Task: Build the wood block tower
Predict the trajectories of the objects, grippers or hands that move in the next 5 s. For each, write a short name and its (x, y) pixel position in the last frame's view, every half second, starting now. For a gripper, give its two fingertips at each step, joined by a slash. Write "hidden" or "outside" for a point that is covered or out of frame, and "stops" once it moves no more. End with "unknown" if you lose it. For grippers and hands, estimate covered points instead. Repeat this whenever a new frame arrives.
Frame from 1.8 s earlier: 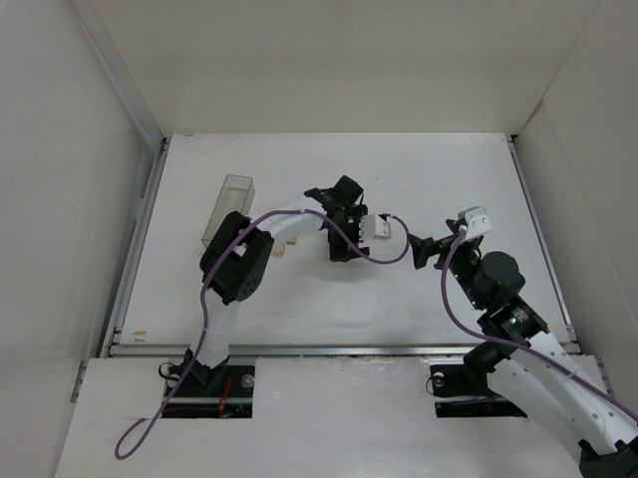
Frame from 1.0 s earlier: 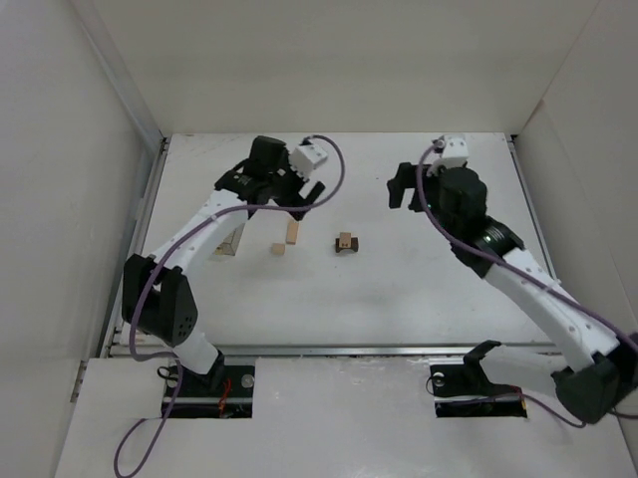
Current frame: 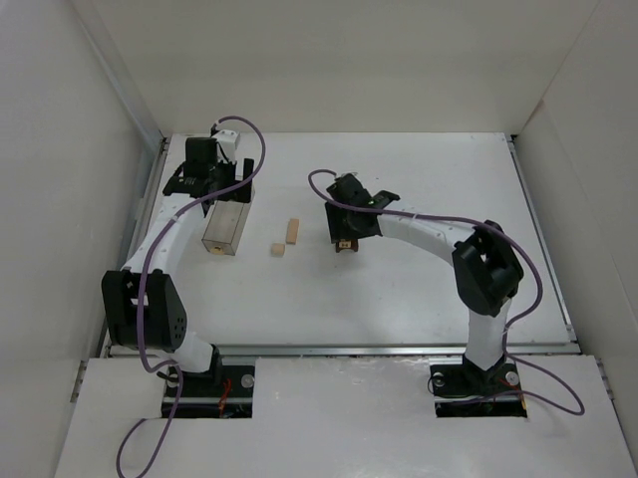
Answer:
long flat wooden block: (292, 231) (292, 231) (292, 231) (292, 231) (292, 231) (291, 230) (322, 216) (348, 224) (346, 234) stops
robot's left gripper: (212, 186)/(247, 191) (214, 187)/(248, 193) (214, 188)/(249, 193) (248, 197)/(275, 212) (279, 221)/(300, 233) (289, 231)/(293, 233) (314, 198)/(318, 204) (346, 222)/(349, 229) (345, 234)/(347, 241) stops
robot's right gripper: (336, 238)/(357, 234) (340, 241)/(355, 238) (340, 241)/(354, 238) (334, 228)/(361, 224) (372, 202)/(400, 205) (377, 207)/(405, 210) (399, 198)/(428, 201) (428, 200)/(456, 204) (432, 206)/(460, 211) stops

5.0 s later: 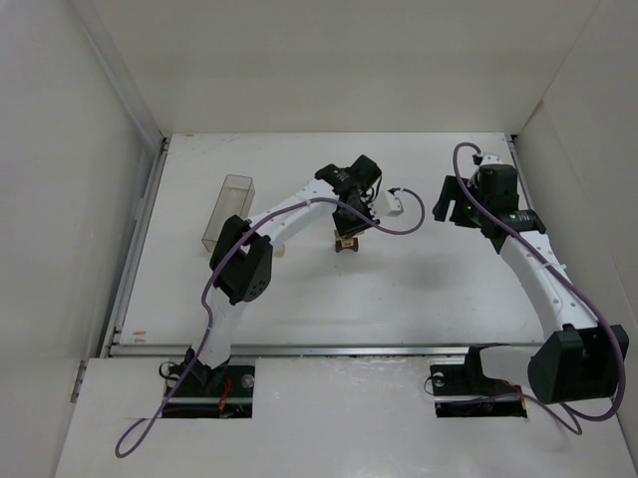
robot's left gripper: (347, 230)/(349, 237) (347, 230)/(348, 237) (346, 232)/(348, 239) (346, 233)/(348, 240) (344, 227)/(349, 246) (336, 224)/(342, 244) (325, 227)/(334, 248) (325, 233)/(337, 254) stops
robot's right gripper: (434, 209)/(462, 214) (434, 210)/(462, 214) (434, 210)/(462, 214) (435, 210)/(463, 214) (435, 210)/(463, 214) (428, 213)/(454, 216) (381, 208)/(405, 211) (357, 213)/(381, 214) (354, 218)/(377, 219) (355, 221)/(377, 222) (357, 222)/(379, 223)

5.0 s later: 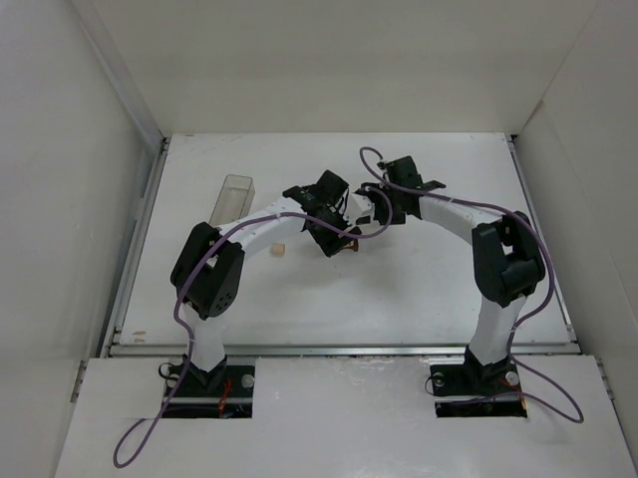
robot's left gripper: (323, 232)/(336, 252) (321, 230)/(335, 251) (321, 230)/(335, 250) (320, 227)/(334, 247) (320, 226)/(335, 246) (323, 228)/(337, 247) (323, 227)/(338, 247) (323, 227)/(337, 247) (322, 226)/(337, 246) (297, 215)/(313, 234) (271, 245)/(288, 258)
robot's right gripper: (357, 222)/(379, 223) (358, 221)/(378, 222) (358, 222)/(379, 222) (360, 223)/(379, 224) (359, 222)/(381, 223) (358, 222)/(379, 223) (357, 221)/(378, 221) (358, 224)/(378, 224) (358, 226)/(379, 226) (363, 213)/(387, 214) (369, 209)/(394, 210)

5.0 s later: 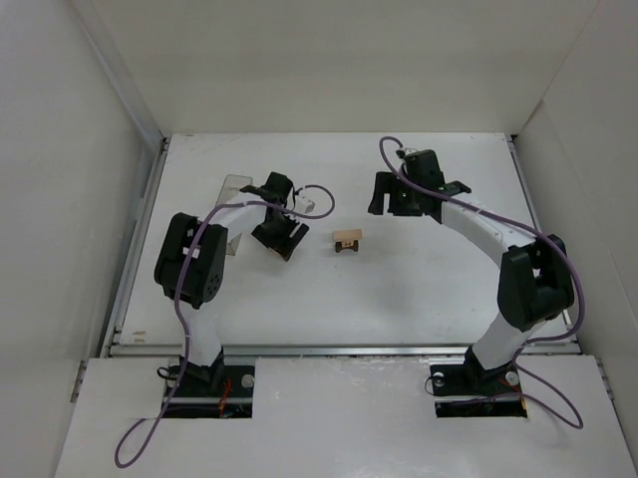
small plain wooden cube: (278, 249) (277, 247) (292, 225) (321, 208) (336, 199) hidden hidden (367, 191) (371, 195) (367, 202) (366, 203)
robot's left gripper: (271, 246)/(288, 258) (276, 246)/(285, 251) (291, 221)/(299, 228) (335, 185)/(336, 200) (341, 189)/(342, 204) (339, 187)/(340, 202) (336, 172)/(342, 206) (311, 164)/(324, 191) (342, 175)/(354, 191) (358, 191)/(366, 202) (361, 200)/(366, 205)
robot's right gripper: (369, 210)/(394, 211) (369, 211)/(394, 212) (370, 207)/(394, 206) (354, 177)/(368, 177) (341, 188)/(349, 187) (333, 195)/(337, 194) (330, 196)/(333, 196) (360, 196)/(367, 191) (368, 202)/(376, 192) (361, 209)/(368, 198) (360, 210)/(367, 200)

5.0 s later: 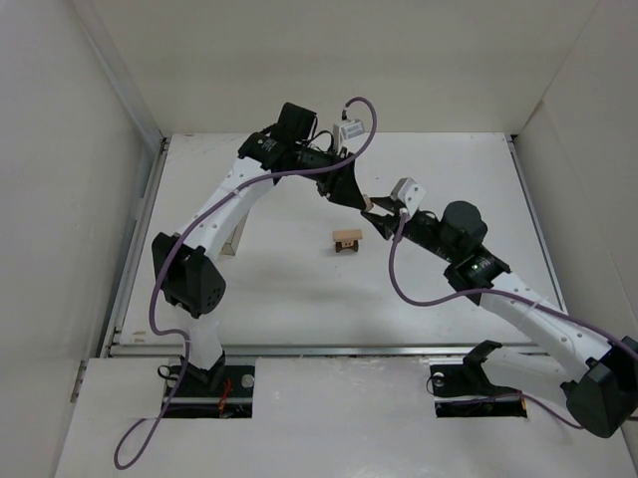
small plain wooden cube: (366, 203) (363, 203) (360, 204) (351, 202) (338, 201) hidden hidden hidden hidden hidden hidden
robot's left gripper: (361, 200)/(366, 205) (362, 201)/(365, 204) (358, 199)/(362, 204) (350, 196)/(354, 201) (336, 206)/(341, 213) (348, 222)/(352, 231) (349, 217)/(353, 226) (349, 222)/(353, 231) (348, 227)/(353, 236) stops
robot's right gripper: (360, 210)/(367, 200) (357, 210)/(364, 200) (352, 216)/(374, 188) (357, 215)/(383, 187) (383, 201)/(418, 182) (403, 204)/(440, 191) stops

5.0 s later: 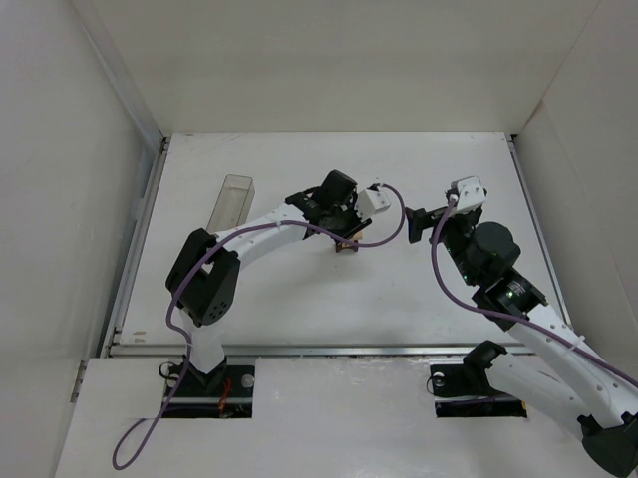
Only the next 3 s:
robot's left gripper: (347, 227)/(352, 235) (349, 226)/(353, 234) (343, 224)/(353, 241) (342, 208)/(359, 238) (216, 150)/(254, 151) (151, 161)/(192, 150) (153, 168)/(193, 157)
robot's right gripper: (406, 206)/(444, 193) (407, 206)/(444, 193) (406, 206)/(444, 193) (405, 209)/(442, 196) (427, 190)/(466, 192) (448, 185)/(483, 196) (457, 177)/(493, 191)

